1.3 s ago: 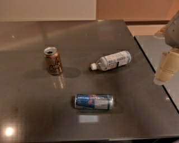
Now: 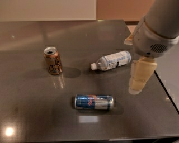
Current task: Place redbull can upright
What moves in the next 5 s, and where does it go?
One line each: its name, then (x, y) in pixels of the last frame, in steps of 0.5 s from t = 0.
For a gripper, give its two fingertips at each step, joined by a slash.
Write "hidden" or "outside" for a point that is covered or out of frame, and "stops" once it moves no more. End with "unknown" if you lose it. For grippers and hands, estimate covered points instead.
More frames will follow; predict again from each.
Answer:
blue and silver Red Bull can: (94, 102) (94, 102) (94, 102) (94, 102) (94, 102) (94, 101) (96, 95) (98, 85) (99, 81) (100, 79) (100, 77)
robot gripper: (134, 92)/(125, 43) (113, 106)/(107, 55) (97, 116)/(93, 65) (90, 123)/(88, 75) (86, 119)/(86, 87) (86, 111)/(86, 95) (87, 103)/(88, 88) (89, 90)/(91, 76) (92, 84)/(94, 70) (95, 81)/(97, 66) (98, 78)/(100, 63)

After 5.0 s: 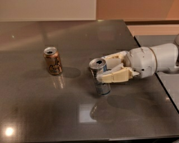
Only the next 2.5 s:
blue and silver Red Bull can: (100, 77) (104, 78) (106, 79) (107, 79) stops
robot gripper: (98, 78)/(100, 63) (102, 78)/(104, 64) (105, 79)/(107, 65) (108, 83)/(108, 65) (112, 91)/(108, 62) (117, 99)/(108, 59)

